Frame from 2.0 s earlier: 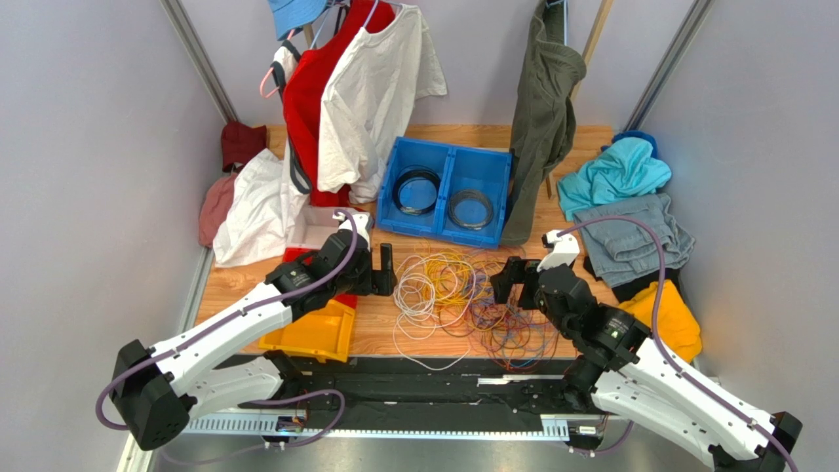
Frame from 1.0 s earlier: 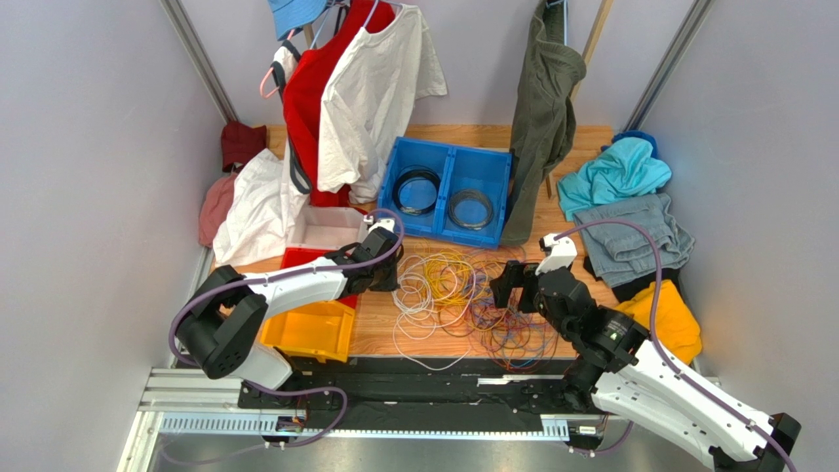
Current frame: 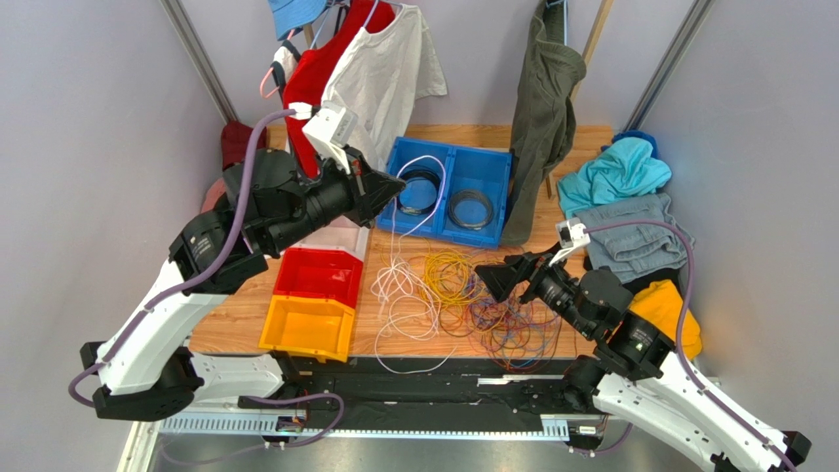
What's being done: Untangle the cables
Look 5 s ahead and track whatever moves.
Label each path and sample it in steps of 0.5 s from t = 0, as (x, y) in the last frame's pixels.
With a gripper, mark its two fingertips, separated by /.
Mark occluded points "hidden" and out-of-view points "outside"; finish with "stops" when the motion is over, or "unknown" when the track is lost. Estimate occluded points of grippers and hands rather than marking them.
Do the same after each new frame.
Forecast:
white cable: (410, 241) (425, 244) (429, 244) (428, 244) (423, 249) (413, 265) (405, 244) (401, 209) (427, 204) (436, 184) (427, 145)
robot's left gripper: (404, 183)/(404, 183) (423, 188)/(423, 188) (426, 190)/(426, 190) (425, 191)/(425, 191) (398, 194)/(398, 194) (379, 248)/(379, 248) (383, 199)/(383, 199) (375, 115)/(375, 115) (392, 109)/(392, 109) (409, 112)/(409, 112) (389, 25)/(389, 25)
robot's right gripper: (476, 267)/(504, 258) (444, 273)/(463, 255) (431, 290)/(446, 271) (438, 275)/(444, 271) (502, 245)/(502, 245) (605, 201)/(605, 201) (483, 261)/(506, 248) (455, 269)/(476, 254) (422, 283)/(443, 262) (457, 275)/(481, 267) (486, 291)/(508, 289)

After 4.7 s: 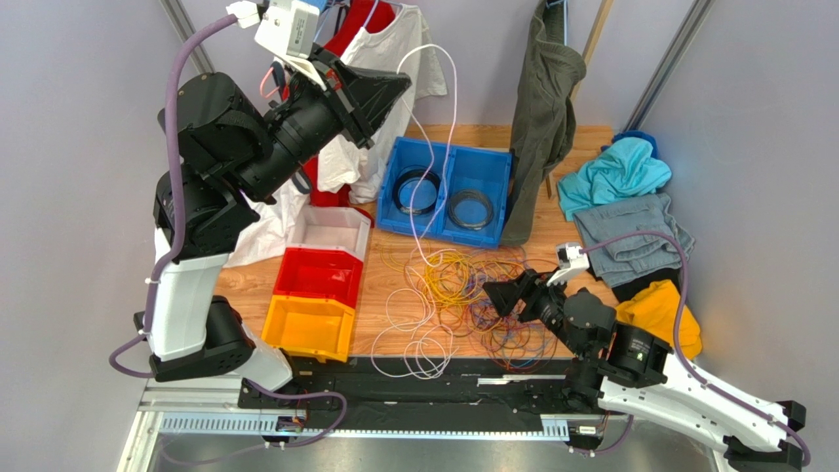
white cable: (427, 157) (426, 132) (426, 114) (431, 130) (423, 158) (417, 179) (416, 189) stops
robot's left gripper: (406, 76)/(406, 76) outside (399, 10)/(399, 10) (413, 79)/(413, 79) (385, 84)/(385, 84) (393, 119)/(393, 119) (409, 157)/(409, 157) (399, 188)/(399, 188) (396, 174)/(415, 177) (396, 169)/(435, 175) (393, 282)/(425, 291)
robot's right gripper: (485, 285)/(507, 282) (483, 294)/(505, 291) (481, 297)/(503, 293) (483, 295)/(506, 291) (486, 298)/(508, 294) (486, 301)/(509, 297) stops

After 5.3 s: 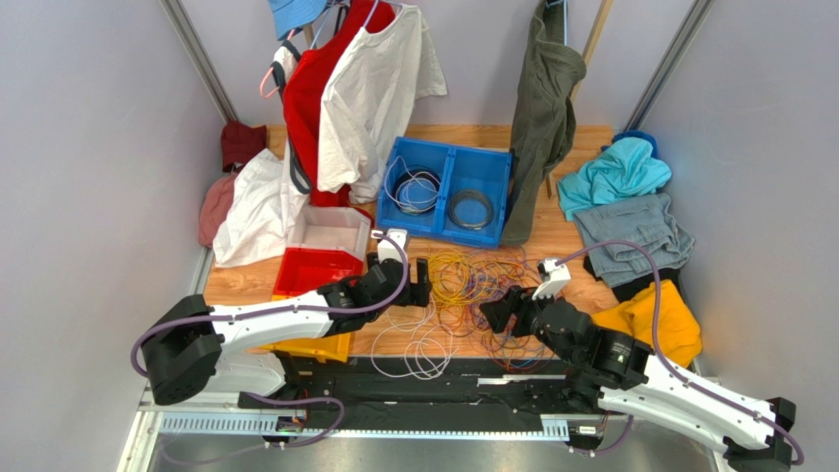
white cable: (412, 328) (410, 320) (401, 285) (336, 154) (371, 138) (389, 132) (351, 139) (397, 146) (414, 119) (414, 142) (420, 168)
robot's left gripper: (399, 280)/(430, 284) (426, 287)/(429, 288) (396, 203)/(396, 203) (374, 95)/(374, 95) (406, 48)/(406, 48) (430, 48)/(430, 48) (357, 26)/(357, 26) (409, 32)/(409, 32) (439, 43)/(439, 43) (436, 43)/(436, 43) (442, 90)/(442, 90)

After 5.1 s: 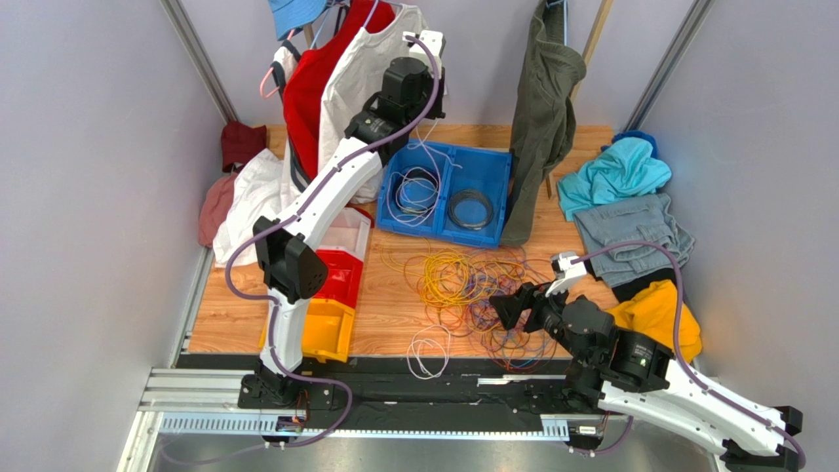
white cable: (421, 170) (415, 186) (413, 194) (413, 195) (416, 189) stops
yellow cable: (446, 279) (446, 279) (446, 279) (446, 279) (446, 279) (446, 279) (446, 279) (440, 278) (423, 247) (448, 210) (462, 213)
robot's left gripper: (441, 92)/(441, 92) (422, 105)/(422, 105) (429, 143)/(429, 143) (410, 147)/(443, 153) (404, 207)/(439, 215) (390, 298)/(423, 302) (378, 313)/(407, 313) (376, 312)/(404, 312) (363, 292)/(391, 291) (364, 271)/(393, 279) (404, 268)/(426, 290)
robot's right gripper: (491, 299)/(516, 292) (491, 299)/(515, 293) (491, 301)/(515, 295) (490, 301)/(515, 295) (485, 303)/(509, 296) (459, 309)/(485, 302) (452, 298)/(480, 291) (450, 285)/(450, 285) (448, 219)/(448, 219) (479, 179)/(479, 179) (507, 171)/(507, 171)

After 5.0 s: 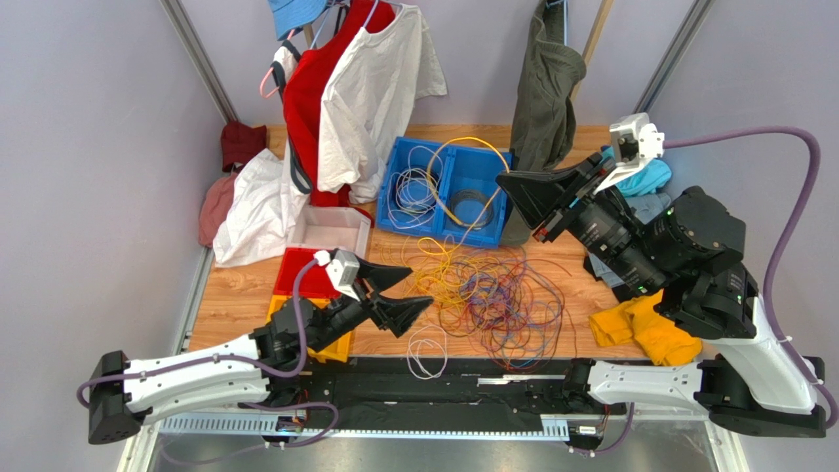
yellow cable: (463, 214) (468, 220) (480, 223) (468, 225) (406, 216) (407, 178) (381, 160) (444, 148) (485, 148) (474, 165) (474, 180)
robot's left gripper: (413, 270)/(433, 297) (447, 282)/(459, 309) (422, 265)/(422, 265) (369, 262)/(369, 262) (394, 161)/(394, 161) (376, 76)/(376, 76) (373, 46)/(373, 46) (464, 54)/(464, 54) (493, 44)/(493, 44) (485, 62)/(485, 62) (492, 132)/(492, 132)
robot's right gripper: (502, 173)/(502, 173) (502, 180)/(502, 180) (541, 188)/(541, 188) (555, 200)/(560, 198) (484, 253)/(506, 243) (485, 280)/(504, 271) (485, 295)/(504, 288) (498, 292)/(515, 288) (534, 283)/(550, 281) stops

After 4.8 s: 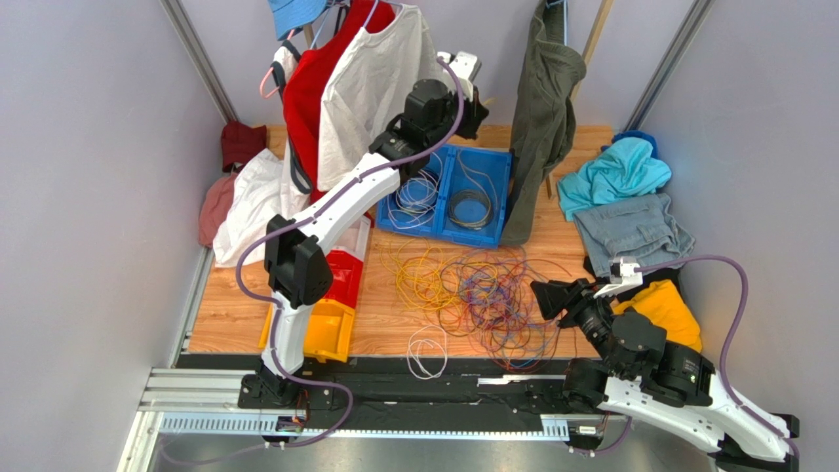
yellow cable: (473, 177) (475, 185) (478, 194) (475, 196) (468, 204) stops
yellow cable: (426, 281) (426, 281) (426, 281) (426, 281) (426, 281) (426, 281) (426, 281) (426, 281) (426, 281) (436, 267) (474, 244)
robot's left gripper: (488, 110)/(488, 110) (492, 146)/(492, 146) (501, 184)/(501, 184) (473, 184)/(473, 184) (461, 195)/(489, 200) (452, 148)/(487, 157) (404, 272)/(440, 282) (357, 289)/(390, 291) (351, 296)/(384, 298) (349, 297)/(381, 298) (373, 274)/(403, 283)
robot's right gripper: (534, 283)/(550, 282) (534, 283)/(550, 282) (533, 284)/(548, 283) (533, 284)/(548, 283) (533, 284)/(548, 283) (527, 286)/(542, 285) (468, 307)/(487, 301) (439, 300)/(460, 294) (446, 274)/(457, 272) (455, 230)/(455, 230) (548, 154)/(548, 154)

